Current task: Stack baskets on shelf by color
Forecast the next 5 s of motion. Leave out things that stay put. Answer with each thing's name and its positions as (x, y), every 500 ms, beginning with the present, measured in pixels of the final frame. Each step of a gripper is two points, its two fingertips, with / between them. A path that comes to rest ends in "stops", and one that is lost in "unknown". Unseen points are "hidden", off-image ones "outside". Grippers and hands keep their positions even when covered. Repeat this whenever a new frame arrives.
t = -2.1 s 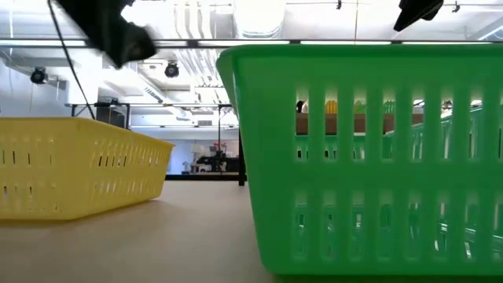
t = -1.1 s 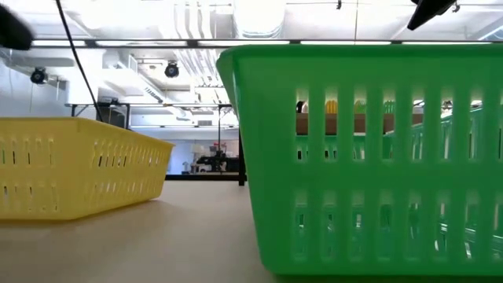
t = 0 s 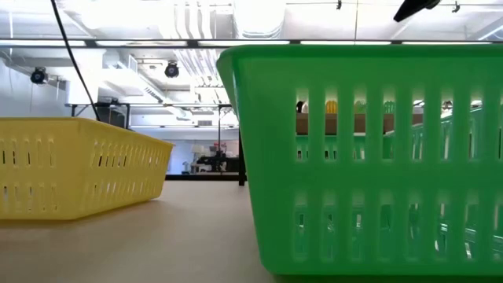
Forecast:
green plastic basket: hidden (201, 11) (303, 5) hidden hidden hidden hidden hidden hidden (417, 20) (360, 29)
robot's left gripper: outside outside outside outside outside outside outside outside outside (255, 16)/outside (282, 17)/outside
robot's right gripper: (396, 25)/(395, 26) outside outside outside outside outside outside outside outside outside (370, 32)/(370, 32)

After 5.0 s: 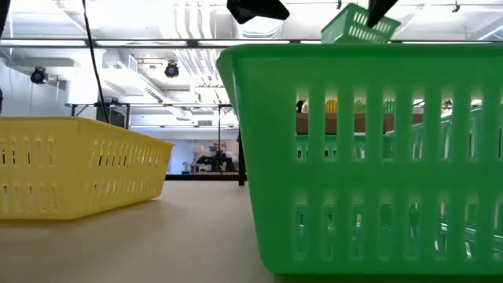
green plastic basket: (360, 29) (377, 85) (381, 90) (384, 95) stops
black plastic basket: hidden hidden hidden hidden hidden hidden hidden hidden hidden (126, 137) (195, 55)
robot's left gripper: (282, 17)/outside (269, 23)/(262, 3) (261, 27)/(253, 8) (265, 24)/(258, 4) (266, 23)/(259, 2) (267, 29)/(261, 10) (165, 94)/(157, 83) (83, 134)/(85, 134) (53, 164)/(53, 169) (100, 147)/(100, 147) (192, 21)/(192, 21)
robot's right gripper: (370, 32)/(370, 32) (385, 62)/(385, 62) (396, 82)/(396, 82) (390, 86)/(390, 86) (394, 79)/(389, 79) (379, 43)/(380, 47) (401, 38)/(401, 41) (397, 50)/(397, 52) (388, 48)/(387, 49) (390, 48)/(390, 48) (401, 32)/(401, 33)

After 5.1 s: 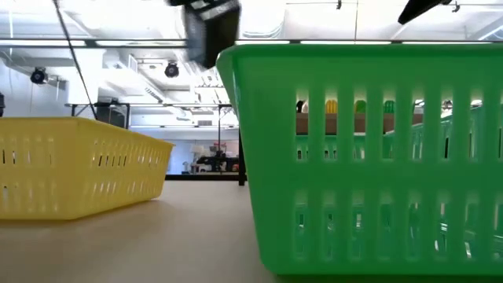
robot's left gripper: (213, 7)/(213, 7) (275, 48)/(275, 48) (279, 66)/(279, 66) (281, 87)/(281, 87) (278, 90)/(278, 90) (275, 81)/(275, 81) (273, 85)/(273, 85) (273, 85)/(273, 85) (273, 86)/(273, 86) (270, 84)/(270, 84) (263, 87)/(263, 87)
robot's right gripper: (400, 30)/(399, 31) (396, 30)/(396, 31) (395, 31)/(395, 32) (395, 31)/(395, 32) (391, 29)/(392, 30) (392, 29)/(392, 30) (391, 29)/(392, 30) (391, 29)/(392, 30) (391, 29)/(392, 30) (392, 29)/(392, 30) (392, 36)/(392, 37)

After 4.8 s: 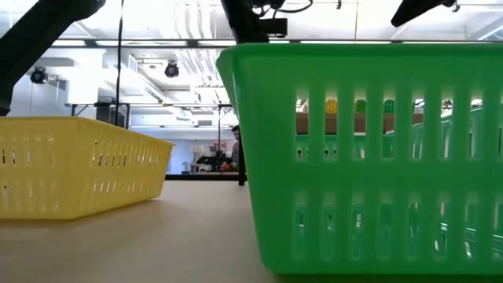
robot's left gripper: (264, 85)/(264, 85) (263, 87)/(263, 87) (267, 87)/(267, 87) (270, 79)/(270, 79) (272, 89)/(274, 87) (279, 94)/(280, 94) (284, 94)/(284, 94) (285, 93)/(285, 93) (284, 79)/(284, 79) (249, 38)/(251, 32) (195, 52)/(196, 41)
robot's right gripper: (392, 32)/(393, 33) (392, 38)/(393, 39) (392, 38)/(393, 39) (392, 37)/(393, 38) (392, 38)/(393, 39) (392, 38)/(393, 39) (392, 38)/(393, 39) (392, 38)/(393, 39) (392, 35)/(393, 36) (396, 31)/(396, 33) (360, 12)/(355, 39)

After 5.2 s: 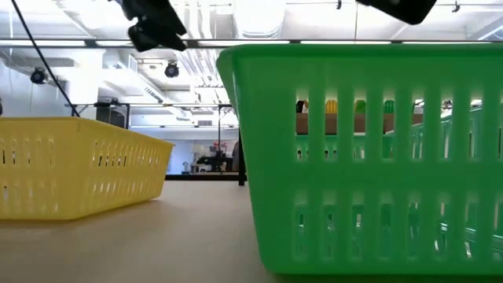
green plastic basket: (376, 159) (376, 159) (376, 159) (379, 53) (340, 0) (376, 24) (383, 63) (375, 84) (379, 88) (382, 93) (384, 96)
robot's left gripper: (184, 48)/(184, 35) (174, 50)/(174, 33) (175, 53)/(175, 37) (182, 52)/(180, 36) (212, 4)/outside (218, 14)/outside (229, 29)/(230, 15) (237, 16)/(239, 0) (237, 16)/(239, 0) (236, 18)/(238, 2) (160, 32)/(146, 8)
robot's right gripper: outside/(347, 20) outside (391, 216)/(359, 198) (374, 59)/(374, 59) outside (389, 19)/(389, 19) (398, 65)/(398, 65) (391, 85)/(391, 85) (386, 87)/(383, 87) (382, 64)/(380, 65) (369, 50)/(370, 56)

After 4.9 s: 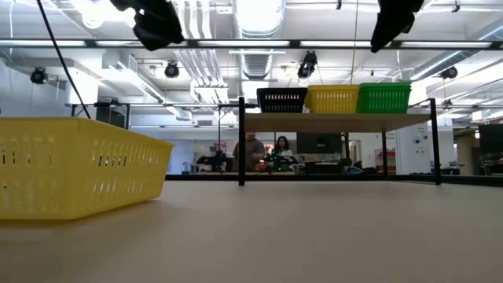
yellow plastic basket: (75, 167) (75, 167) (75, 167) (83, 163) (165, 104) (228, 78) (292, 53) (321, 66) (324, 66) (321, 77) (325, 86)
robot's left gripper: (181, 41)/(172, 23) (48, 47)/(10, 4) outside (38, 168)/(15, 164) (179, 61)/(179, 61) outside outside (332, 56)/(332, 56) (333, 70)/(333, 70) (335, 67)/(335, 67) (336, 80)/(336, 80)
robot's right gripper: (371, 51)/(372, 56) (373, 66)/(376, 71) (385, 19)/(385, 30) outside outside outside outside outside outside/(467, 1) outside outside

